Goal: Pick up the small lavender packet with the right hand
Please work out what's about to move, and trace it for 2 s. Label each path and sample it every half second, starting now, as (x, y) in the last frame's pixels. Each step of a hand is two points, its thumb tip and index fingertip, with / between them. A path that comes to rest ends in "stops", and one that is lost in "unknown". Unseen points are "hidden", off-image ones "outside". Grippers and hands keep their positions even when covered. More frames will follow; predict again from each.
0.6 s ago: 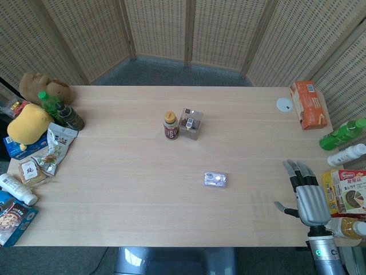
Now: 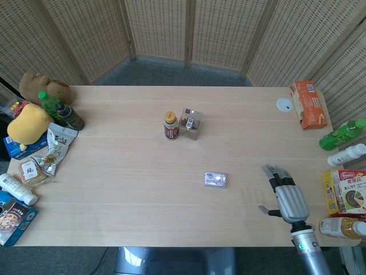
small lavender packet: (215, 179) (215, 179) (215, 179) (214, 179) (203, 173)
five-fingered robot hand: (260, 207)/(263, 167) (228, 201)/(224, 164) (214, 195)/(210, 161) (215, 188)/(214, 168) (204, 183)/(204, 164)

